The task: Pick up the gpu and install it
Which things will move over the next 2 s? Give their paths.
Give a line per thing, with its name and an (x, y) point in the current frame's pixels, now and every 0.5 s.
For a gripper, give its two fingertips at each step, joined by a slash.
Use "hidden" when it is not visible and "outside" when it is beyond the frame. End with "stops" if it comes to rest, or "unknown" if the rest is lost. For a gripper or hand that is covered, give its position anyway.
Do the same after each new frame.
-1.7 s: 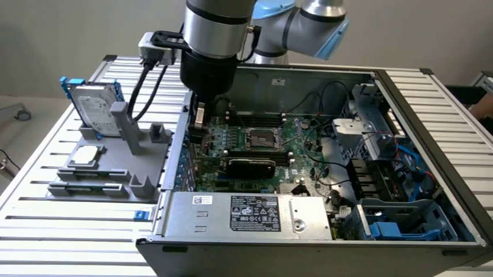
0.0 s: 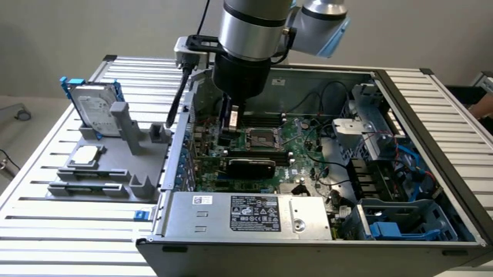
gripper: (223, 143)/(223, 143) (235, 144)/(235, 144) (243, 143)/(243, 143) (245, 140)/(245, 140) (245, 139)/(245, 140)

